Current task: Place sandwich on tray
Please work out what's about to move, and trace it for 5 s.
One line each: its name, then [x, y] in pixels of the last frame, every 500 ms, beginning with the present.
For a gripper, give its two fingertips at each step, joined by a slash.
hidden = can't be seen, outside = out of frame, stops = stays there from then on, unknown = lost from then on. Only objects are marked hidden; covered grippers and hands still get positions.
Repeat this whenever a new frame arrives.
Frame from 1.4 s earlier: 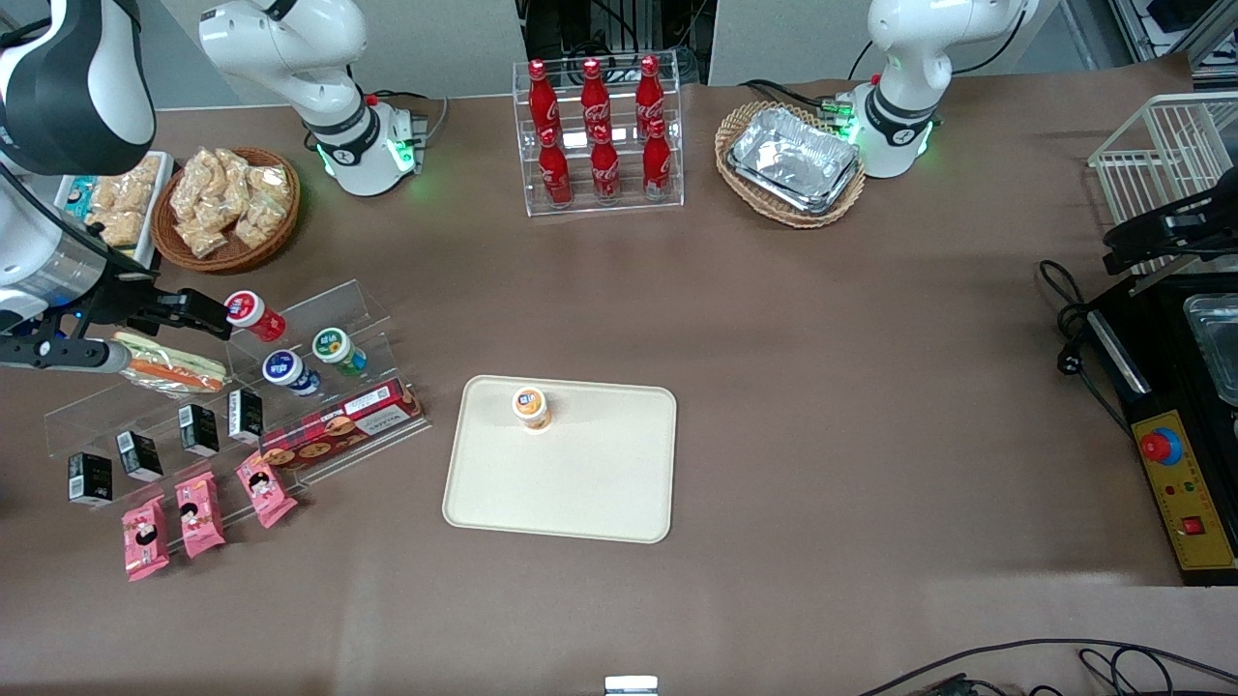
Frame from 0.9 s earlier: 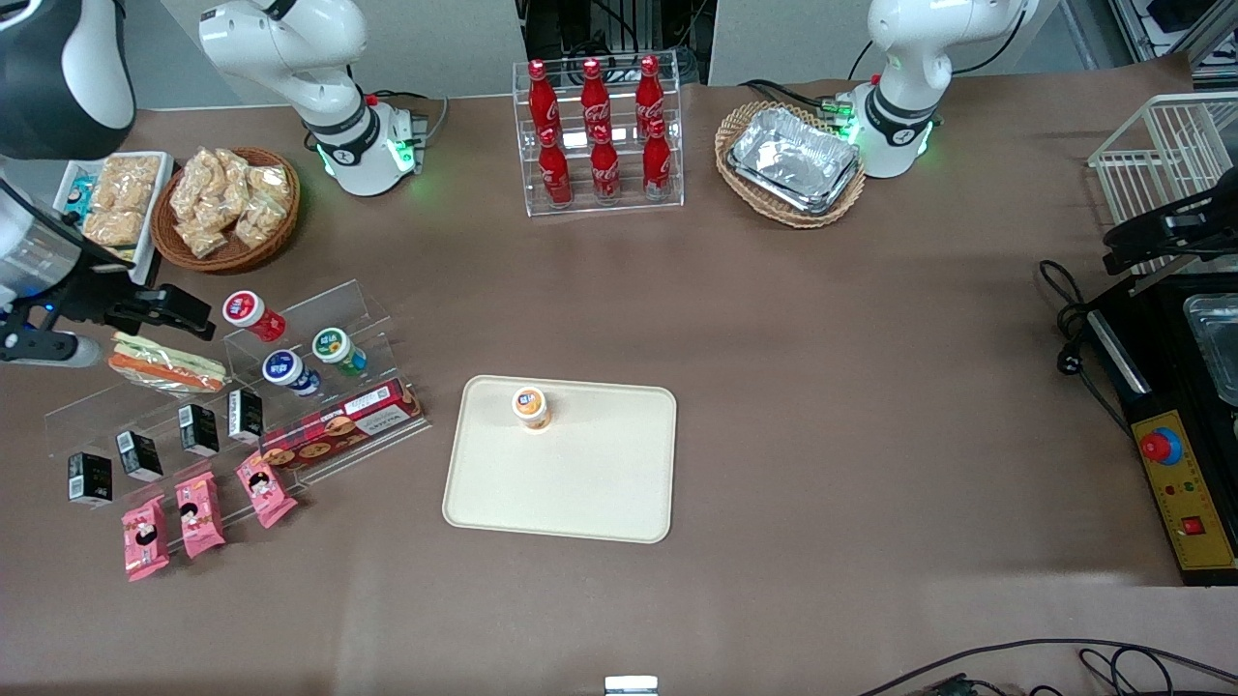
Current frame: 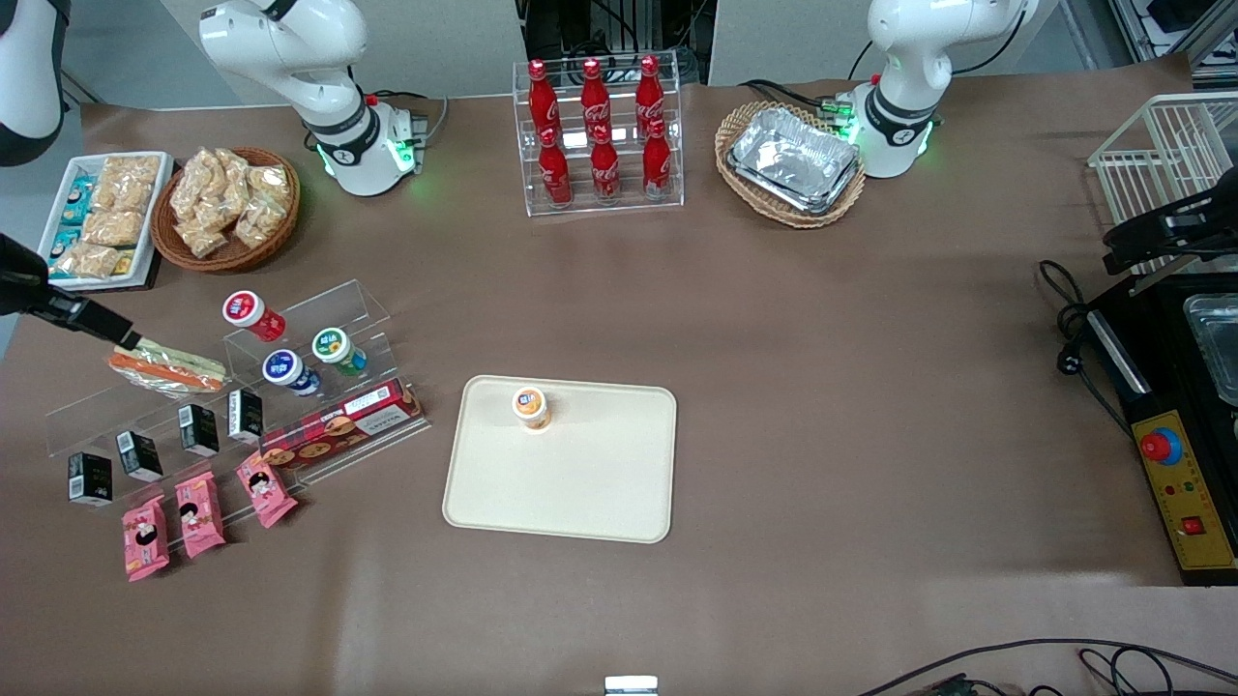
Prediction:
wrapped sandwich: [168, 363] [168, 363] [168, 363] [168, 363] [168, 363] [168, 363] [163, 367] [141, 379] [158, 386] [294, 408] [426, 444]
gripper: [77, 322]/[138, 342] [77, 309]/[101, 365] [62, 304]/[36, 368] [97, 305]/[69, 364] [140, 318]/[113, 371] [168, 330]/[141, 377] [172, 360]/[159, 380] [135, 371]/[128, 382] [146, 375]/[139, 388] [286, 393]/[279, 405] [422, 431]/[416, 442]

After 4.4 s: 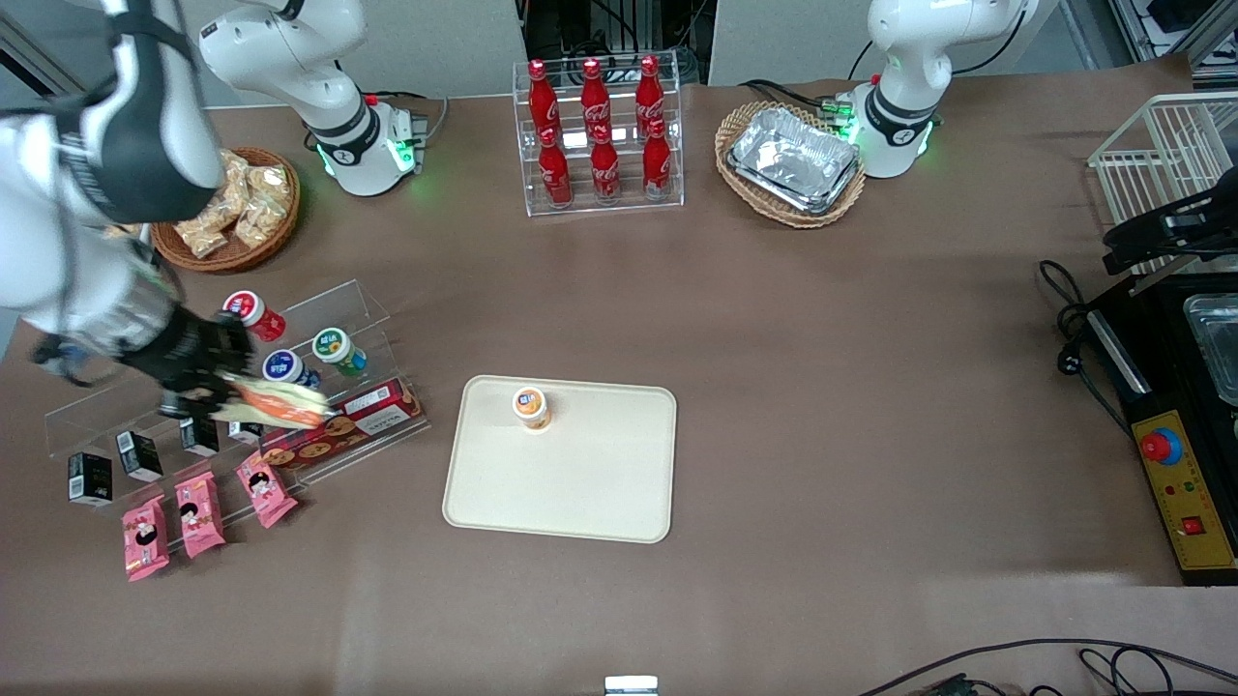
wrapped sandwich: [273, 402] [404, 438] [503, 469] [554, 484] [560, 489] [554, 493] stops
gripper: [261, 390]/[254, 402] [404, 424]/[398, 435] [496, 459]/[489, 470] [551, 472]/[546, 482] [554, 479]/[550, 488] [553, 477]/[543, 501] [563, 467]/[542, 516] [549, 431]/[532, 487] [422, 404]/[428, 466] [270, 397]/[307, 443] [155, 388]/[211, 408]

